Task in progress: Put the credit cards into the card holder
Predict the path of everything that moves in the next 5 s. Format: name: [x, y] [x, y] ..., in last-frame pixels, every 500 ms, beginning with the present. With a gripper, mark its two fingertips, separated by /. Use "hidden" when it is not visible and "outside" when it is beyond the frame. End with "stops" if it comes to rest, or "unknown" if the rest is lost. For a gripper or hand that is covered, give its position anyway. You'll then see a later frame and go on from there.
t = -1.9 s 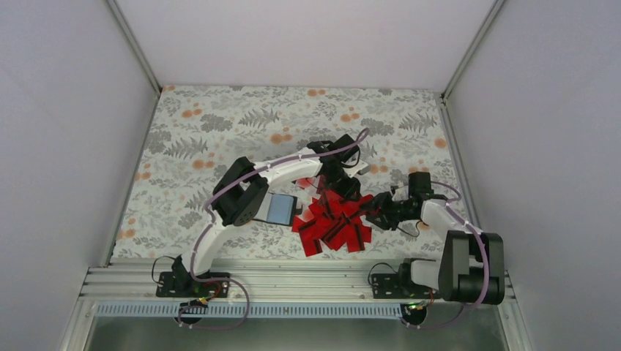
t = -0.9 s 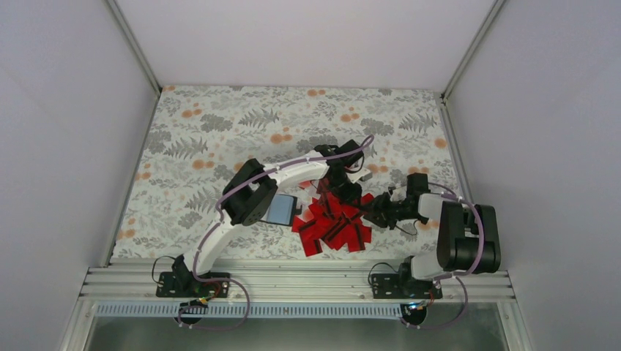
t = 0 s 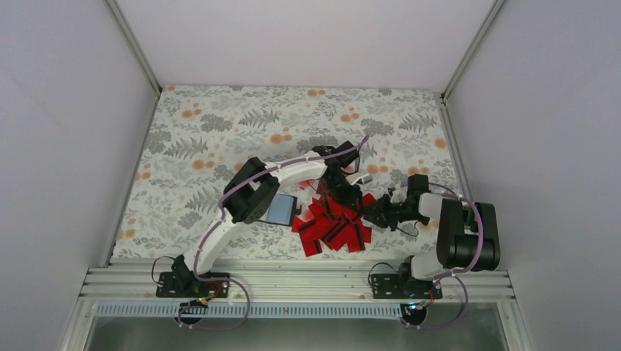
red card with black stripe: [365, 205] [364, 205] [364, 205] [364, 205] [364, 205] [366, 202] [365, 202] [362, 201] [353, 176] [340, 136] [320, 124]
robot's left gripper: [357, 211]/[362, 213] [355, 204]/[362, 208] [350, 197]/[357, 202] [352, 203]/[360, 208] [352, 203]/[359, 207] [352, 206]/[359, 208] [353, 209]/[360, 211] [345, 203]/[354, 205] [320, 163]/[331, 164] [313, 134]/[319, 131] [308, 122]/[310, 119]
robot's right gripper: [361, 212]/[364, 217] [362, 209]/[366, 215] [362, 209]/[367, 216] [360, 208]/[365, 216] [359, 209]/[363, 215] [360, 199]/[363, 205] [359, 204]/[361, 207] [359, 204]/[359, 205] [359, 176]/[359, 176] [342, 135]/[342, 136] [318, 123]/[319, 123]

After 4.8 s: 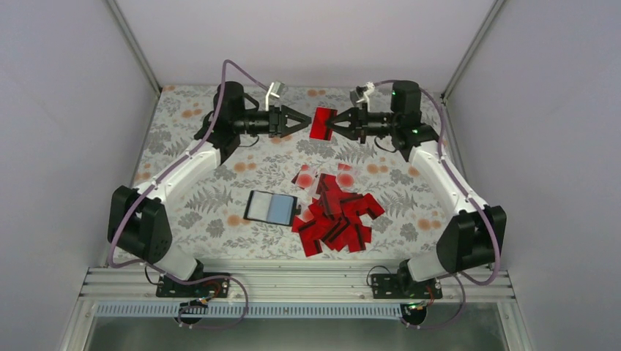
red card with black stripe: [323, 124] [312, 123] [297, 122] [277, 124] [252, 148] [243, 163] [248, 183] [255, 194] [261, 195] stops
robot's left gripper: [308, 124]/[311, 121] [305, 121]/[306, 119] [301, 121]/[301, 121] [273, 121]/[273, 121] [247, 146]/[247, 146] [238, 162]/[239, 162] [243, 187]/[244, 187] [252, 192]/[253, 192] [258, 192]/[259, 192] stops
robot's right gripper: [325, 124]/[325, 125] [313, 123]/[313, 124] [308, 122]/[309, 125] [307, 123]/[310, 132] [301, 141]/[309, 150] [299, 166]/[312, 174] [283, 205]/[292, 206] [284, 216]/[285, 216] [288, 214]/[289, 214] [292, 217]/[293, 217] [292, 218]/[293, 218]

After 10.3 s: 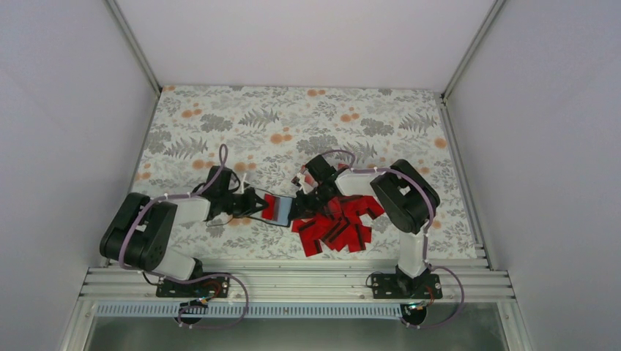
robot's left gripper: [268, 206]/[268, 205] [270, 206]/[270, 205] [270, 205]/[271, 205] [267, 207]/[271, 206] [266, 207]/[274, 206] [266, 207]/[278, 206] [264, 207]/[281, 207] [263, 207]/[278, 207] [258, 209]/[282, 207] [264, 210]/[282, 208] [254, 212]/[284, 211]

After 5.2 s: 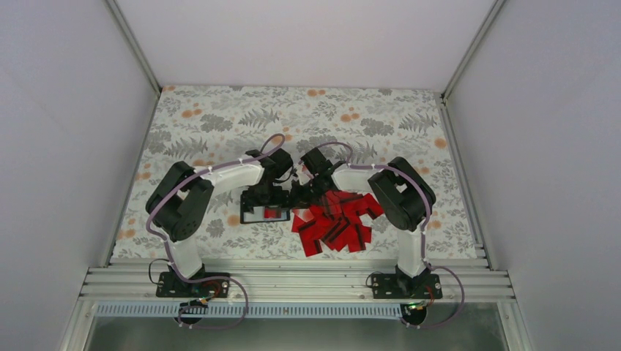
red card with black stripe: [273, 206] [275, 205] [275, 205] [276, 205] [276, 205] [276, 205] [276, 205] [276, 205] [272, 202] [267, 199] [262, 196]
robot's left gripper: [254, 212]/[284, 211] [268, 212]/[282, 211] [262, 207]/[286, 206] [258, 209]/[264, 209] [263, 207]/[265, 207] [264, 208]/[265, 208] [265, 208]/[266, 208] [265, 208]/[266, 208] [266, 208]/[266, 208] [266, 203]/[266, 203] [257, 200]/[257, 200]
robot's right gripper: [285, 207]/[286, 208] [285, 205]/[286, 205] [284, 200]/[285, 200] [280, 196]/[285, 197] [279, 198]/[283, 199] [281, 203]/[285, 204] [279, 203]/[285, 205] [279, 203]/[283, 204] [275, 203]/[279, 204] [271, 200]/[274, 201] [261, 197]/[265, 198]

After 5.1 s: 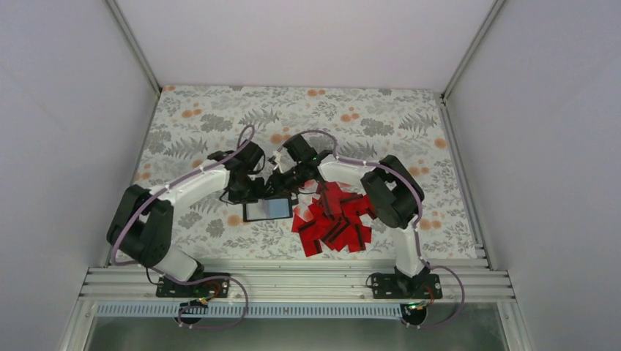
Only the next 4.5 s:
robot's left gripper: [256, 200]/[256, 200] [222, 193]/[243, 190] [221, 147]/[254, 147] [290, 171]/[310, 173] [312, 194]/[328, 192] [319, 200]/[336, 198] [321, 211]/[338, 209] [323, 213]/[340, 209] stops
robot's right gripper: [261, 197]/[264, 198] [248, 195]/[252, 196] [257, 161]/[266, 160] [338, 178]/[344, 180] [349, 200]/[350, 200] [344, 205]/[346, 206] [342, 205]/[343, 205] stops

